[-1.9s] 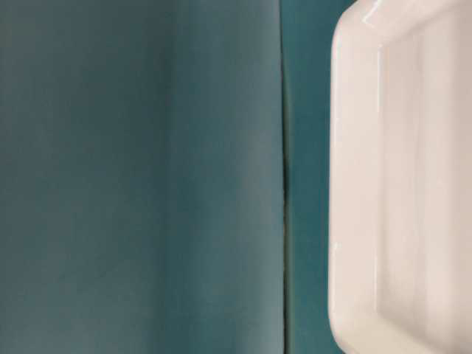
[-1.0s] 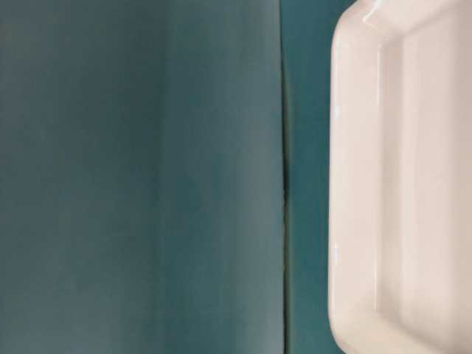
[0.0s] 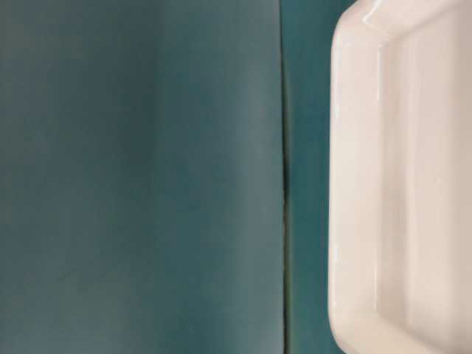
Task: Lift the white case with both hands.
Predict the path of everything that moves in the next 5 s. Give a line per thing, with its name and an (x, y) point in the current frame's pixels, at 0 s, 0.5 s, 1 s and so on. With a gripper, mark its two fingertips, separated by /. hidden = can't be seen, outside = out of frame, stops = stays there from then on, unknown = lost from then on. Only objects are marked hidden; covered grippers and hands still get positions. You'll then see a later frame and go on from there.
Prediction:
white case: (410, 177) (410, 177) (410, 177) (410, 177) (408, 176) (403, 175) (393, 174) (262, 171) (124, 162) (43, 153) hidden
right gripper: outside outside outside (369, 21)/(362, 26) (375, 30)/(367, 35) outside outside outside outside outside outside

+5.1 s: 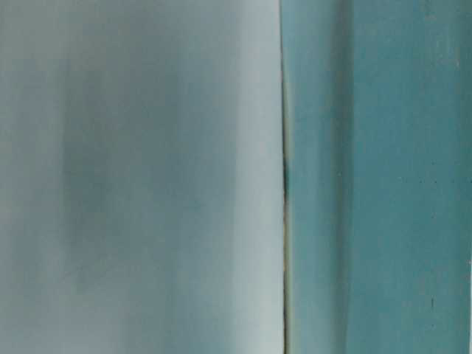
white case: hidden hidden hidden (18, 156) (73, 165) (222, 167) (329, 169) (385, 173) (400, 176) (409, 177) (412, 178)
left gripper: outside outside outside outside outside (196, 352)/(192, 353) (290, 353)/(285, 353) outside outside outside outside
right gripper: outside outside outside outside outside outside outside outside (399, 0)/(392, 3) (416, 0)/(409, 4) (417, 2)/(409, 8)

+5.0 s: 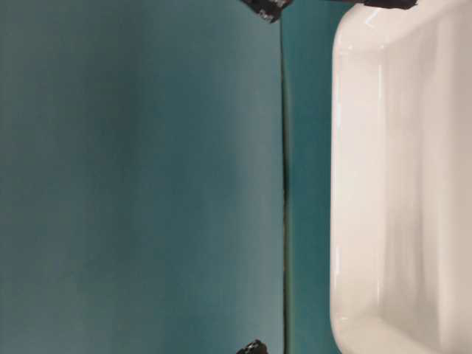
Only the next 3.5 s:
left gripper: outside (401, 352)/(395, 353) (379, 345)/(371, 353) outside outside outside outside outside
right gripper: (417, 2)/(409, 8) (413, 2)/(405, 8) (338, 2)/(331, 9) (177, 6)/(171, 13) outside outside outside outside

